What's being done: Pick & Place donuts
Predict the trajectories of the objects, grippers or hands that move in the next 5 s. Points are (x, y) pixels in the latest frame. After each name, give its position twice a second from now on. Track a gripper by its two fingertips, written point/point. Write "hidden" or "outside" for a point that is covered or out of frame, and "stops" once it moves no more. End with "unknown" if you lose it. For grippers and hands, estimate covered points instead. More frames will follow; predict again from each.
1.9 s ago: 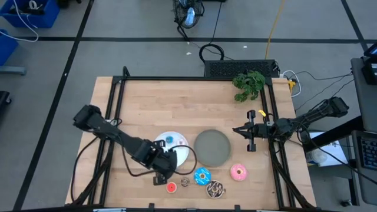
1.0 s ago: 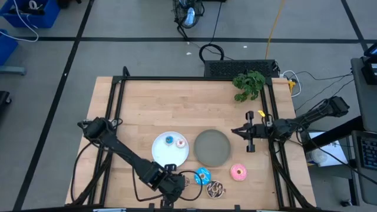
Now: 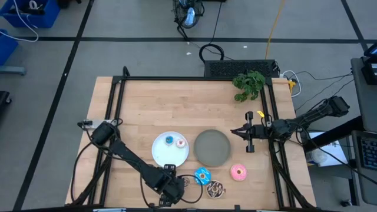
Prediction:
robot's left gripper: (175, 180)/(173, 195) (174, 180)/(172, 191) (176, 183)/(175, 188) (174, 179)/(173, 185) (170, 171)/(169, 177) (163, 162)/(162, 167) (165, 148)/(165, 154) (157, 138)/(158, 143) (159, 142)/(160, 147) (162, 145)/(163, 150) (164, 149)/(165, 154)

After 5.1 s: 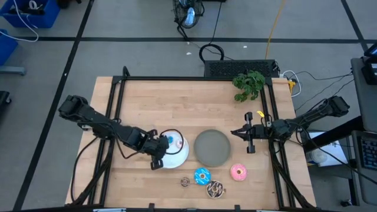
robot's left gripper: (164, 150)/(165, 155) (164, 153)/(165, 158) (165, 151)/(166, 156) (163, 149)/(165, 157) (162, 147)/(165, 160) (178, 148)/(180, 162) (180, 163)/(180, 170) (188, 182)/(188, 182) (191, 189)/(191, 190) (190, 180)/(186, 189) (192, 177)/(187, 189)

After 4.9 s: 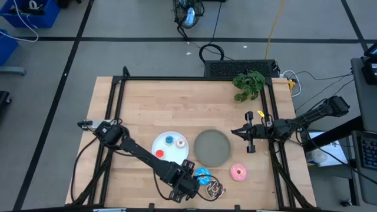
robot's left gripper: (191, 177)/(186, 188) (189, 176)/(185, 187) (190, 177)/(185, 188) (191, 175)/(187, 186) (190, 178)/(187, 185) (188, 177)/(187, 180) (178, 159)/(177, 163) (175, 156)/(175, 159) (173, 154)/(173, 157) (175, 152)/(175, 155) (174, 151)/(173, 160)

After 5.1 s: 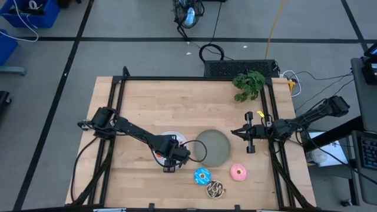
robot's left gripper: (174, 151)/(173, 160) (174, 146)/(174, 157) (159, 138)/(159, 139) (158, 132)/(158, 132) (151, 131)/(151, 131) (151, 123)/(151, 124) (150, 117)/(151, 118) stops
robot's right gripper: (231, 131)/(231, 131) (231, 131)/(231, 131) (231, 134)/(231, 134) (231, 134)/(231, 134) (231, 134)/(231, 134) (231, 127)/(231, 127) (226, 128)/(226, 128) (234, 159)/(234, 159) (235, 164)/(236, 162) (240, 167)/(242, 159) (237, 172)/(239, 163)

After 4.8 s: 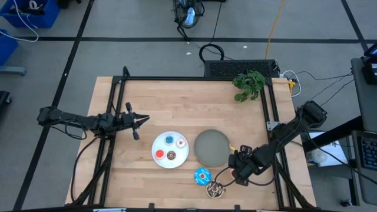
large pink donut: (238, 172) (238, 172) (238, 172) (235, 166) (229, 155) (223, 144) (214, 138) stops
robot's right gripper: (237, 172)/(238, 162) (239, 172)/(240, 163) (240, 170)/(241, 165) (240, 170)/(240, 169) (236, 163)/(236, 163) (226, 142)/(226, 141) (213, 134)/(213, 134) (211, 134)/(211, 134) (213, 137)/(213, 136) (213, 138)/(214, 131) (214, 137)/(217, 129)

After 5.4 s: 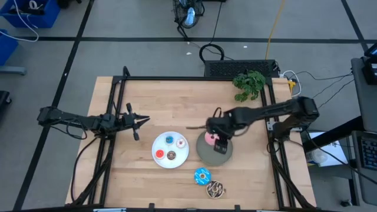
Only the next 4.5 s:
robot's right gripper: (218, 144)/(220, 138) (225, 151)/(225, 150) (214, 152)/(214, 152) (214, 176)/(214, 176) (217, 192)/(217, 192) (214, 191)/(214, 191) (213, 193)/(213, 187) (216, 189)/(216, 180) (216, 190)/(216, 181) (221, 188)/(221, 188)

